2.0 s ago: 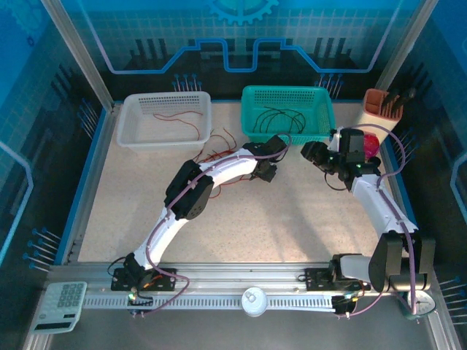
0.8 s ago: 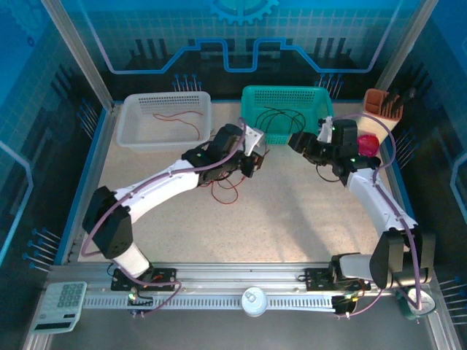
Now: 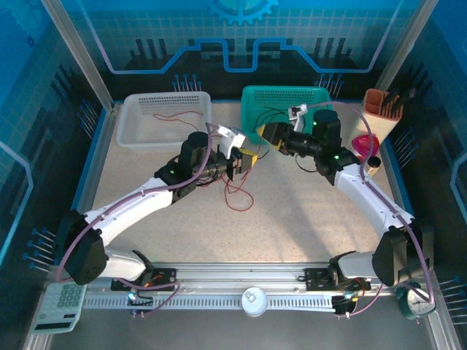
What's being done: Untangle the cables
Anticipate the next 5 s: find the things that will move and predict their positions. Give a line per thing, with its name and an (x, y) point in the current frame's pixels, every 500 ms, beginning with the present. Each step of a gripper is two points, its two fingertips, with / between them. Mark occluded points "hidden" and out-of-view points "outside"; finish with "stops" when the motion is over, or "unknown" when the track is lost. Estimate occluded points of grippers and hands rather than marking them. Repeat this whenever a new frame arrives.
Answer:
red cable: (244, 179) (246, 172) (252, 149) (256, 130) (260, 125) (266, 120) (273, 121) (272, 120) (273, 119) (281, 123) (287, 135)
red cable: (228, 166) (230, 166) (235, 166) (240, 165) (241, 163) (247, 160) (258, 168) (257, 168) (258, 168) (257, 169) (232, 157)
robot's left gripper: (256, 156)/(256, 156) (252, 152)/(257, 156) (251, 152)/(258, 158) (251, 156)/(259, 162) (227, 146)/(241, 152) (204, 169)/(218, 158) (212, 174)/(223, 158) (227, 181)/(234, 163) (242, 181)/(247, 167) (245, 169)/(245, 169) (212, 123)/(212, 122)
robot's right gripper: (259, 132)/(265, 138) (250, 127)/(250, 128) (251, 92)/(252, 93) (254, 74)/(254, 74) (264, 58)/(264, 58) (275, 48)/(275, 48) (282, 35)/(282, 35) (283, 34)/(283, 35) (284, 33)/(284, 33) (303, 37)/(303, 38) (331, 63)/(331, 63)

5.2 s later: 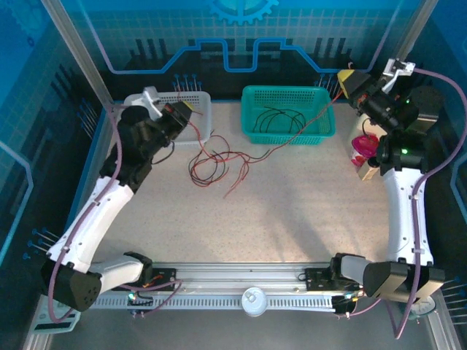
red cable: (288, 141) (308, 149) (304, 139) (327, 139) (332, 145) (322, 154) (322, 154) (316, 157) (311, 162) stops
red cable: (217, 148) (201, 136) (178, 117) (160, 108) (149, 98) (143, 86) (131, 86) (136, 98) (162, 114) (166, 122) (166, 126)
robot's left gripper: (190, 106)/(190, 105) (152, 87)/(153, 87) (117, 59)/(118, 59) (104, 49)/(105, 49) (111, 42)/(111, 42) (115, 28)/(115, 27) (94, 27)/(95, 27) (117, 60)/(118, 60) (160, 79)/(161, 79) (166, 91)/(166, 91) (151, 112)/(159, 108)
robot's right gripper: (340, 74)/(340, 74) (359, 82)/(359, 82) (362, 80)/(362, 81) (375, 81)/(375, 81) (367, 83)/(367, 83) (355, 90)/(355, 90) (350, 92)/(350, 92) (342, 95)/(342, 96) (337, 99)/(337, 100) (336, 103)/(336, 103) (335, 103)/(335, 104)

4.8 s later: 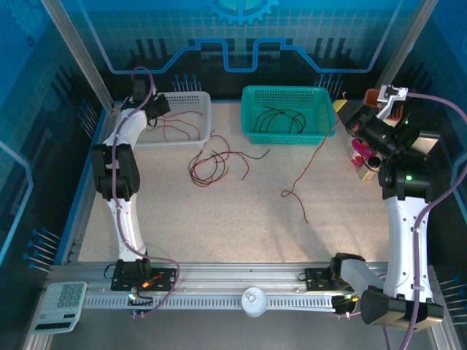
red cable: (309, 164) (307, 164) (308, 152) (289, 147) (270, 142) (260, 140) (263, 142) (248, 133) (232, 123) (218, 112) (203, 97)
robot's left gripper: (161, 107)/(162, 107) (147, 112)/(159, 106) (160, 90)/(175, 83) (231, 134)/(244, 142) (251, 147)/(261, 160) (256, 148)/(262, 156) (262, 150)/(262, 151) (235, 118)/(235, 118) (225, 97)/(225, 97) (208, 77)/(208, 77) (189, 68)/(189, 68)
robot's right gripper: (335, 103)/(336, 104) (331, 103)/(332, 103) (323, 86)/(324, 86) (299, 66)/(299, 67) (267, 64)/(267, 64) (265, 65)/(265, 65) (279, 67)/(279, 67) (295, 113)/(295, 114) (256, 149)/(256, 149) (251, 133)/(258, 136) (274, 132)/(284, 137)

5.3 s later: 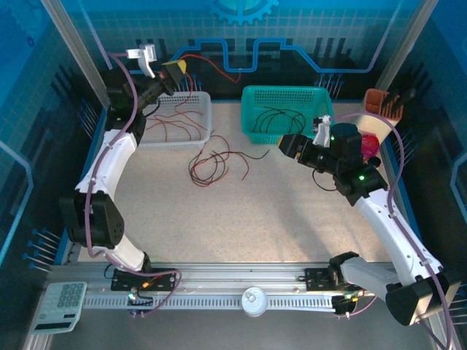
red cable: (195, 87) (183, 96) (171, 111) (166, 117) (165, 121) stops
robot's left gripper: (183, 62)/(183, 62) (169, 65)/(169, 65) (159, 98)/(159, 98) (152, 104)/(152, 104) (145, 111)/(148, 108) (136, 118)/(146, 112) (141, 104)/(154, 97) (173, 144)/(189, 141) (201, 165)/(217, 165) (240, 168)/(253, 173) (244, 171)/(255, 176)
robot's right gripper: (279, 141)/(290, 146) (285, 145)/(296, 150) (286, 145)/(296, 151) (285, 144)/(295, 150) (285, 144)/(295, 150) (285, 144)/(295, 150) (283, 146)/(294, 151) (274, 155)/(286, 159) (268, 165)/(280, 169) (289, 162)/(301, 167) (295, 168)/(306, 173)

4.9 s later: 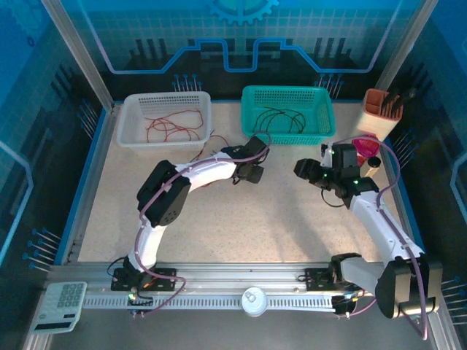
red cable: (218, 157) (218, 157) (218, 157) (220, 156) (230, 154) (240, 151) (250, 147) (258, 143) (269, 147) (266, 145) (262, 145)
black cable: (225, 162) (225, 162) (225, 162) (227, 161) (236, 155) (245, 150) (253, 145) (261, 143) (270, 149) (266, 147) (263, 145)
looped red cable: (209, 165) (209, 165) (209, 165) (210, 165) (215, 164) (220, 164) (226, 164) (233, 165) stops
looped black cable: (207, 163) (207, 163) (207, 163) (207, 163) (212, 164) (217, 165) (224, 166) (233, 169) stops
robot's left gripper: (245, 170)/(255, 175) (242, 173)/(251, 177) (242, 174)/(245, 176) (244, 174)/(245, 174) (250, 152)/(251, 152) (257, 135)/(257, 135) (262, 120)/(262, 121) (261, 115)/(261, 115) (263, 123)/(263, 123) (264, 122)/(264, 122) (261, 118)/(262, 118)
robot's right gripper: (296, 167)/(308, 173) (294, 168)/(304, 173) (294, 167)/(304, 173) (294, 165)/(304, 170) (290, 160)/(300, 165) (289, 141)/(300, 144) (297, 127)/(308, 129) (293, 118)/(302, 117) (285, 118)/(291, 116) (284, 120)/(291, 117) (274, 120)/(283, 117)

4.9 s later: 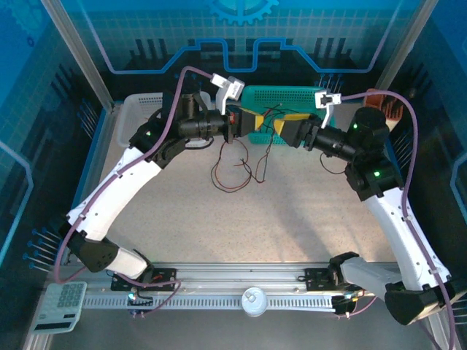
red cable: (264, 145) (262, 145) (262, 147) (253, 141) (238, 127) (247, 124) (273, 164) (293, 194) (285, 186) (278, 179) (276, 178)
black cable: (265, 147) (263, 146) (262, 148) (260, 145) (261, 138) (272, 142) (290, 155) (303, 164) (299, 158) (295, 153) (293, 152)
robot's left gripper: (261, 119)/(262, 119) (261, 119)/(261, 119) (261, 119)/(261, 119) (251, 115)/(251, 115) (202, 96)/(203, 96) (175, 87)/(175, 87) (150, 75)/(150, 75) (177, 101)/(183, 101) (201, 129)/(211, 129) (217, 142)/(229, 143) (232, 155)/(244, 150)
robot's right gripper: (276, 122)/(285, 118) (271, 106)/(280, 105) (271, 101)/(276, 102) (279, 106)/(279, 106) (308, 123)/(309, 124) (333, 132)/(334, 132) (341, 134)/(341, 135) (327, 115)/(327, 116) (318, 100)/(318, 100) (314, 95)/(315, 95) (316, 90)/(316, 90)

